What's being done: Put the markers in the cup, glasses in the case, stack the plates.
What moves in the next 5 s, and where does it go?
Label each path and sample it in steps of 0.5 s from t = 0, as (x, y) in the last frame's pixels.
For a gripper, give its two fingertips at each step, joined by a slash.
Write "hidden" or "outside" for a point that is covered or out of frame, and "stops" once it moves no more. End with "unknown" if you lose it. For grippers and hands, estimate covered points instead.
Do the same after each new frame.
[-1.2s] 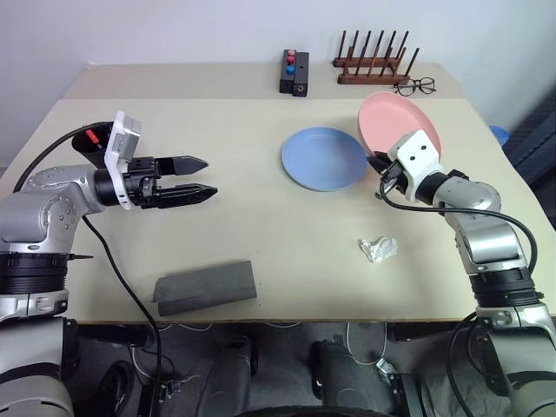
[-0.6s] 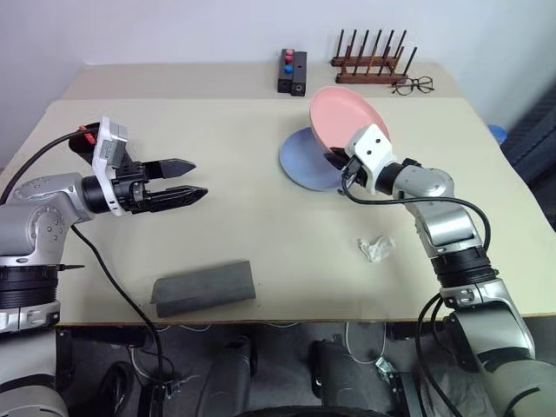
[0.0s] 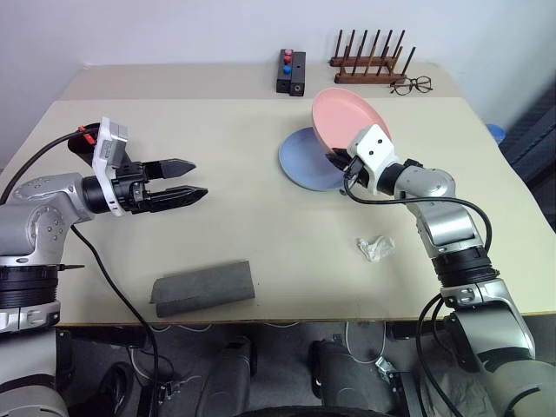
pink plate: (352, 128) (350, 127) (335, 132) (326, 145) (321, 156) (325, 157) (323, 156) (324, 156) (327, 157) (322, 156) (319, 155)
crumpled white tissue: (377, 249) (377, 249) (377, 249) (377, 249) (377, 249) (377, 249) (377, 249) (376, 237) (367, 179) (361, 147) (356, 134)
left gripper: (196, 166)/(208, 190) (196, 163)/(209, 188) (197, 160)/(209, 185) (198, 162)/(210, 187) (198, 166)/(210, 191) (202, 172)/(209, 204) (209, 182)/(211, 220) (208, 186)/(210, 224) (205, 175)/(210, 212) (204, 169)/(211, 204) (203, 164)/(212, 198)
right gripper: (332, 148)/(325, 154) (330, 147)/(323, 153) (318, 151)/(312, 158) (310, 159)/(304, 170) (317, 154)/(304, 178) (368, 144)/(342, 175) (385, 225)/(368, 252) (373, 234)/(367, 245) (364, 180)/(359, 188) (357, 150)/(352, 156) (353, 136)/(348, 142)

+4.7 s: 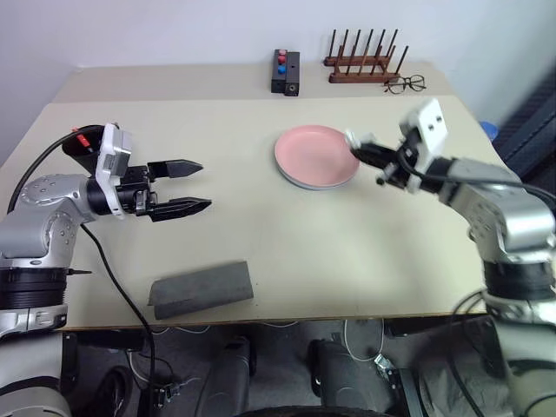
crumpled white tissue: (359, 142) (354, 129) (341, 131) (326, 135) (315, 147) (309, 157) (313, 158) (318, 159) stops
left gripper: (203, 167)/(212, 202) (202, 162)/(213, 196) (202, 160)/(213, 194) (201, 158)/(213, 192) (199, 159)/(212, 193) (198, 161)/(210, 194) (198, 159)/(210, 192) (201, 157)/(214, 188) (201, 154)/(214, 186) (206, 158)/(218, 189) (212, 161)/(223, 191)
right gripper: (355, 144)/(350, 150) (351, 131)/(346, 137) (339, 133)/(334, 139) (325, 137)/(321, 141) (318, 143)/(309, 151) (330, 129)/(304, 147) (353, 118)/(323, 141) (385, 120)/(352, 146) (406, 139)/(373, 164) (409, 160)/(380, 188) (411, 181)/(386, 211)

